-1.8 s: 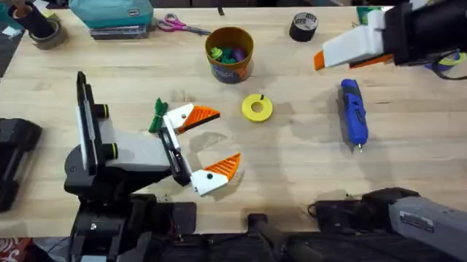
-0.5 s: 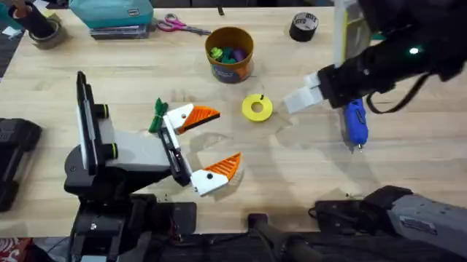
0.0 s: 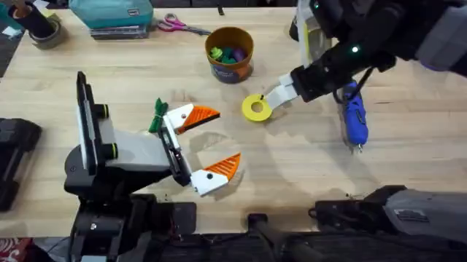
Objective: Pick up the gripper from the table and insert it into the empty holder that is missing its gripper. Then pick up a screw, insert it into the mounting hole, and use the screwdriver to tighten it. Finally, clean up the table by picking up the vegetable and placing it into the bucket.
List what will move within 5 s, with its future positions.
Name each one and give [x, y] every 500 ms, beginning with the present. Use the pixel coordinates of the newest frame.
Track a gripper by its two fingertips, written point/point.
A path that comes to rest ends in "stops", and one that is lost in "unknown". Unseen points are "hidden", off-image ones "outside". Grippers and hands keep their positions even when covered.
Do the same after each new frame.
robot's right gripper: [274, 104]/[305, 92] [267, 104]/[296, 93] [260, 102]/[288, 92] [255, 99]/[282, 90] [251, 100]/[275, 91] [253, 101]/[269, 95] [257, 99]/[266, 96] [257, 99]/[264, 97] [260, 99]/[262, 98] [261, 98]/[261, 98] [264, 91]/[264, 91]

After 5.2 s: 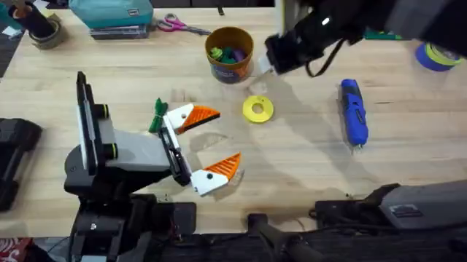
robot's right gripper: [267, 70]/[267, 70] [283, 58]/[283, 58] [282, 44]/[282, 44] [245, 43]/[245, 43] [220, 41]/[220, 41] [193, 70]/[193, 70] [181, 79]/[181, 79] [182, 80]/[182, 80] [184, 90]/[184, 90] [189, 94]/[189, 94] [184, 99]/[184, 99]

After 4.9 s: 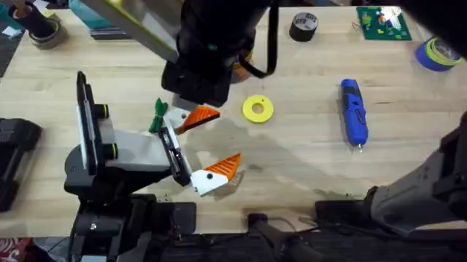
robot's right gripper: [186, 97]/[186, 97] [181, 106]/[181, 106] [180, 110]/[180, 110] [182, 112]/[182, 112] [181, 113]/[181, 113] [180, 113]/[180, 113] [181, 113]/[181, 113] [181, 113]/[181, 113] [183, 111]/[183, 111] [183, 113]/[183, 113] [185, 115]/[185, 115]

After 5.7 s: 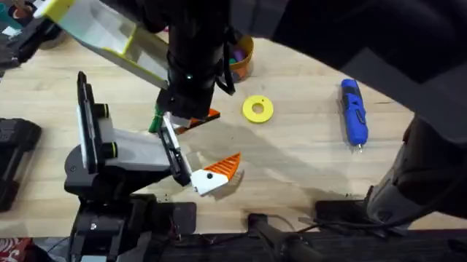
small black screw: hidden hidden hidden hidden [184, 116] [184, 116] [184, 116] [186, 120] [193, 135] stops
robot's left gripper: [221, 117]/[240, 153] [221, 117]/[240, 153] [221, 117]/[240, 153] [221, 117]/[240, 153] [221, 117]/[240, 153] [221, 117]/[240, 153] [221, 117]/[240, 153] [222, 119]/[239, 151] [230, 134]/[230, 134] stops
robot's right gripper: [185, 117]/[185, 117] [182, 135]/[194, 94] [181, 134]/[193, 92] [193, 101]/[210, 56] [223, 105]/[240, 62] [261, 115]/[268, 73] [259, 119]/[260, 76] [259, 119]/[260, 76] [253, 106]/[260, 64] [294, 70]/[331, 49] [363, 58]/[412, 55]

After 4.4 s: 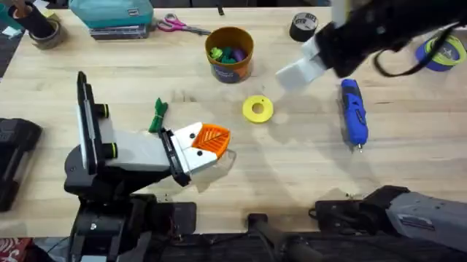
blue electric screwdriver: [355, 114] [355, 114] [355, 114] [355, 114] [355, 114] [355, 114] [355, 114] [355, 114] [354, 114] [360, 91] hidden
robot's right gripper: [279, 78]/[311, 53] [353, 59]/[401, 54] [364, 71]/[411, 71] [348, 93]/[386, 93] [337, 101]/[371, 99] [335, 104]/[366, 103] [333, 101]/[363, 101] [333, 103]/[362, 103] [348, 105]/[348, 105] [350, 100]/[350, 100] outside

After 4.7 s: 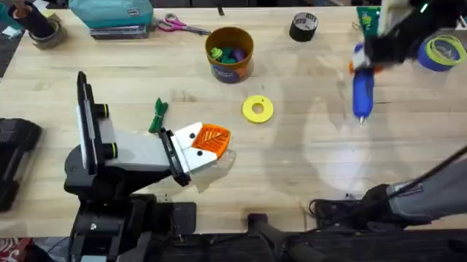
blue electric screwdriver: [363, 82] hidden hidden hidden hidden [212, 3] [188, 19] [169, 32] [170, 33] [168, 42] [166, 52]
robot's right gripper: [358, 72]/[358, 72] outside outside outside outside outside outside outside outside outside outside

